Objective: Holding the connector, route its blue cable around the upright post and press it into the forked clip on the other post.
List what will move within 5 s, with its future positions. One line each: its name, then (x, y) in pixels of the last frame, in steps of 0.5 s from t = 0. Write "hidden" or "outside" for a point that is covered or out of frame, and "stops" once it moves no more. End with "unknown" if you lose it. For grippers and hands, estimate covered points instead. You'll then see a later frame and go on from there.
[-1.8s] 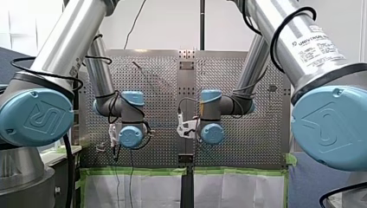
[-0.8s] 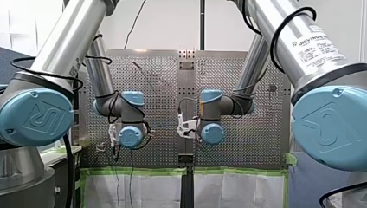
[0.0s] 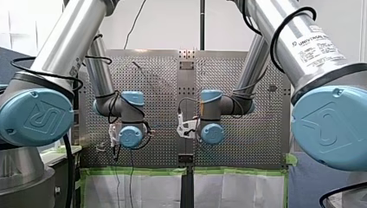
thin blue cable with connector: (133, 160) (133, 160) (133, 160) (133, 160) (133, 160) (133, 160) (133, 161) (132, 162) (131, 163) (133, 156) (132, 147)
robot's left gripper: (144, 127) (144, 127) (144, 127) (144, 127) (144, 127) (144, 130) (144, 130) (144, 130) (144, 132) (148, 118) (143, 107)
robot's right gripper: (197, 123) (197, 123) (197, 123) (197, 123) (197, 123) (197, 123) (197, 123) (199, 132) (201, 145) (194, 123) (187, 99)

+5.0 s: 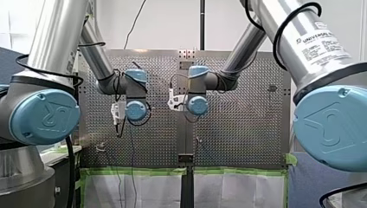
thin blue cable with connector: (132, 147) (129, 138) (124, 130) (120, 123) (119, 119) (118, 118) (116, 118) (117, 119) (118, 121) (119, 123) (120, 124)
robot's left gripper: (143, 107) (135, 92) (127, 78) (120, 60) (123, 55) (120, 57) (119, 61) (123, 65) (122, 66) (124, 74) (126, 77)
robot's right gripper: (187, 99) (183, 77) (178, 69) (175, 60) (176, 51) (176, 50) (179, 50) (181, 52) (181, 62) (184, 69) (183, 82)

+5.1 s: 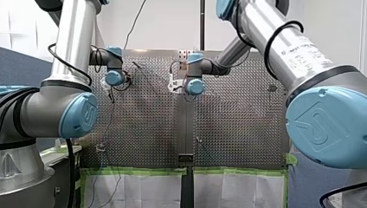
thin blue cable with connector: (120, 125) (122, 125) (124, 125) (127, 124) (130, 123) (132, 122) (134, 122) (137, 121) stops
robot's right gripper: (183, 85) (180, 102) (181, 111) (184, 128) (189, 147) (199, 172) (207, 176) (212, 178) (213, 176) (216, 165) (218, 154)

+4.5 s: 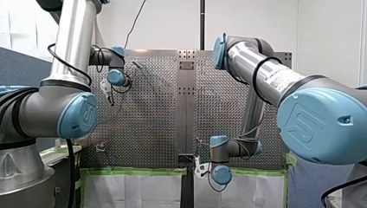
robot's left gripper: (126, 82) (125, 82) (125, 82) (125, 82) (124, 84) (123, 86) (124, 89) (123, 91) (127, 96) (128, 104) (126, 109)
robot's right gripper: (216, 165) (218, 154) (218, 146) (225, 148) (223, 148) (221, 148) stops

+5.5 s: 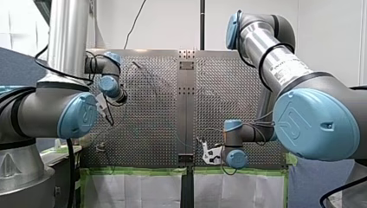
robot's left gripper: (121, 99) (118, 77) (112, 55) (118, 37) (122, 42) (122, 51) (122, 56) (120, 60) (121, 59) (121, 57) (122, 55)

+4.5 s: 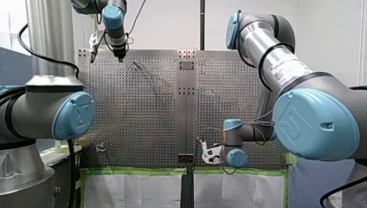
robot's left gripper: (121, 57) (122, 55) (134, 55) (146, 62) (158, 68) (150, 71) (151, 72) (150, 77) (151, 80) (151, 90) (152, 98)

